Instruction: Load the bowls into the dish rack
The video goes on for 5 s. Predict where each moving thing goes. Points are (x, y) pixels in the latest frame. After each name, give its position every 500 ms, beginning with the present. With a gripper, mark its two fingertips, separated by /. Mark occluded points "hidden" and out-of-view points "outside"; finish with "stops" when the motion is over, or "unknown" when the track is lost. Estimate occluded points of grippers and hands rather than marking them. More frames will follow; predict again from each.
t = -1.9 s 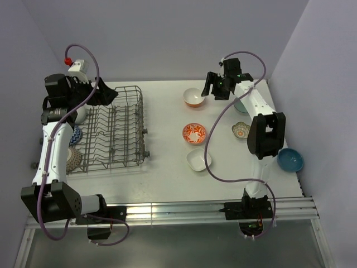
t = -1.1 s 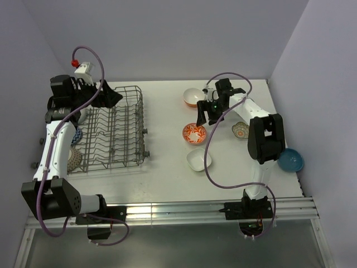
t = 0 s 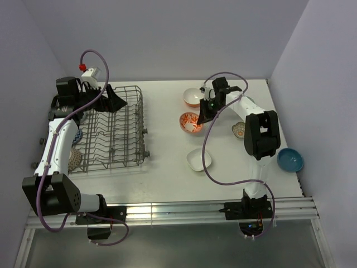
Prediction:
orange floral patterned bowl: (191, 123) (182, 98) (172, 97) (162, 98) (160, 102) (159, 106) (156, 106) (151, 108) (141, 106) (126, 101) (119, 101)
robot's left gripper: (112, 101)/(126, 102) (133, 107)/(142, 107) (148, 115)/(149, 111) (150, 111)/(147, 107) (152, 111)/(149, 107) (153, 111)/(151, 107) (153, 112)/(152, 109) (147, 110)/(147, 106) (137, 110)/(137, 105) (114, 102)/(117, 96) (104, 100)/(111, 95)
robot's right gripper: (198, 123)/(198, 123) (186, 93)/(186, 93) (168, 104)/(168, 104) (160, 105)/(160, 105) (158, 108)/(158, 108) (158, 111)/(158, 111) (159, 112)/(159, 112) (155, 114)/(156, 118) (156, 112)/(158, 116) (161, 111)/(163, 115) (163, 114)/(167, 118)

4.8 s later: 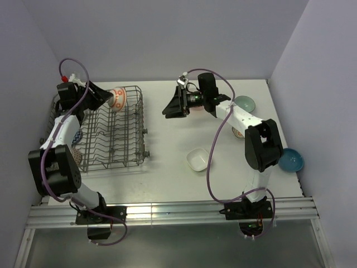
orange floral patterned bowl: (118, 99) (121, 104) (125, 110) stops
robot's left gripper: (106, 99)/(111, 94) (109, 105)/(116, 101) (116, 106)/(125, 103) (117, 105)/(126, 103) (116, 105)/(126, 104) (117, 105)/(127, 104) (113, 105)/(130, 103) (106, 81)/(126, 79) (111, 86)/(130, 85) (109, 86)/(127, 83) (106, 87)/(123, 83)
robot's right gripper: (163, 113)/(166, 116) (164, 115)/(169, 119) (167, 117)/(172, 121) (168, 118)/(173, 122) (168, 117)/(174, 121) (168, 119)/(175, 123) (174, 111)/(181, 116) (217, 96)/(229, 102) (243, 101)/(256, 107) (243, 109)/(253, 113) (244, 110)/(246, 111)

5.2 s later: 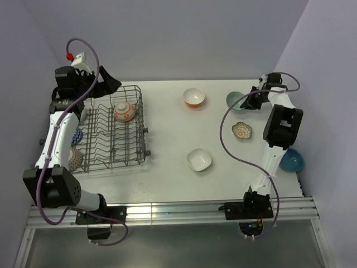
pale green bowl: (237, 102) (212, 99) (188, 96) (171, 101) (165, 104) (163, 106) (163, 106) (163, 106) (154, 102) (132, 100) (120, 111)
robot's left gripper: (104, 87)/(120, 83) (105, 86)/(115, 83) (125, 105)/(127, 101) (148, 113)/(143, 105) (154, 111)/(147, 103) (158, 111)/(152, 104) (158, 110)/(153, 105) (157, 110)/(154, 106) (149, 106)/(146, 101) (123, 103)/(122, 98) (103, 112)/(109, 107)
robot's right gripper: (240, 107)/(242, 108) (221, 78)/(222, 78) (190, 93)/(190, 93) (171, 100)/(170, 100) (162, 106)/(162, 106) (160, 109)/(160, 109) (160, 109)/(160, 109) (160, 108)/(160, 108) (158, 108)/(158, 111) (158, 112)/(160, 116) (161, 115)/(165, 117)

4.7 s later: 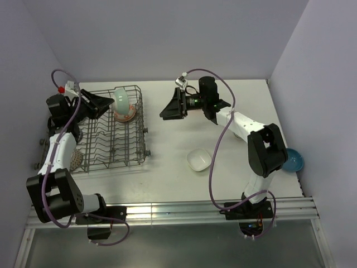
pale green bowl: (121, 102) (119, 117) (121, 127) (126, 130) stops
robot's left gripper: (110, 105)/(113, 99) (102, 122)/(109, 117) (113, 123)/(122, 121) (118, 122)/(127, 121) (118, 123)/(129, 122) (114, 114)/(132, 113) (113, 95)/(130, 98) (121, 112)/(136, 118) (126, 109)/(139, 115) (127, 109)/(140, 115) (128, 111)/(140, 117)
robot's right gripper: (160, 115)/(163, 118) (163, 118)/(168, 120) (169, 118)/(176, 119) (172, 118)/(179, 119) (175, 123)/(183, 122) (182, 128)/(191, 126) (205, 144)/(216, 137) (210, 152)/(221, 146) (236, 122)/(248, 118) (242, 127)/(253, 122) (243, 131)/(248, 128)

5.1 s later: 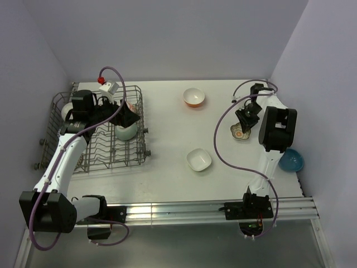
small flower-shaped bowl: (240, 131) (222, 125) (173, 107) (159, 116) (148, 124) (148, 124) (146, 123) (137, 121) (121, 127) (111, 140) (112, 146)
robot's left gripper: (127, 111)/(140, 117) (122, 113)/(135, 117) (129, 114)/(136, 113) (136, 124)/(141, 119) (140, 124)/(145, 120) (142, 125)/(144, 122) (143, 127)/(145, 124) (135, 125)/(137, 121) (116, 129)/(122, 125) (105, 141)/(114, 140) (108, 144)/(117, 145)
robot's right gripper: (243, 132)/(246, 131) (226, 125)/(226, 125) (175, 106)/(175, 106) (158, 117)/(158, 117) (150, 123)/(150, 123) (151, 124)/(151, 124) (152, 123)/(152, 123) (148, 125)/(153, 119) (152, 123)/(160, 116) (169, 115)/(179, 109) (172, 117)/(182, 111)

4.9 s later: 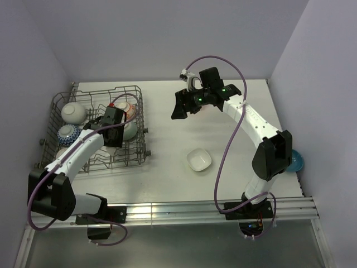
small flower-shaped bowl: (112, 146) (116, 147) (119, 148) (123, 150) stops
orange bowl with white interior: (194, 97) (194, 97) (194, 97) (194, 97) (194, 97) (194, 97) (194, 97) (193, 98) (192, 100) (198, 85) (188, 93)
robot's left gripper: (108, 144)/(117, 145) (111, 146)/(120, 147) (114, 144)/(125, 147) (117, 144)/(135, 149) (121, 133)/(140, 136) (111, 100)/(127, 101) (104, 106)/(118, 103) (103, 108)/(116, 104) (101, 109)/(114, 105) (105, 111)/(116, 107) (123, 110)/(130, 111)
robot's right gripper: (172, 117)/(182, 111) (175, 117)/(185, 111) (177, 118)/(187, 113) (177, 119)/(188, 113) (181, 115)/(192, 109) (193, 101)/(208, 100) (196, 100)/(209, 102) (195, 100)/(205, 103) (198, 104)/(199, 104) (204, 89)/(204, 89) (192, 96)/(193, 97)

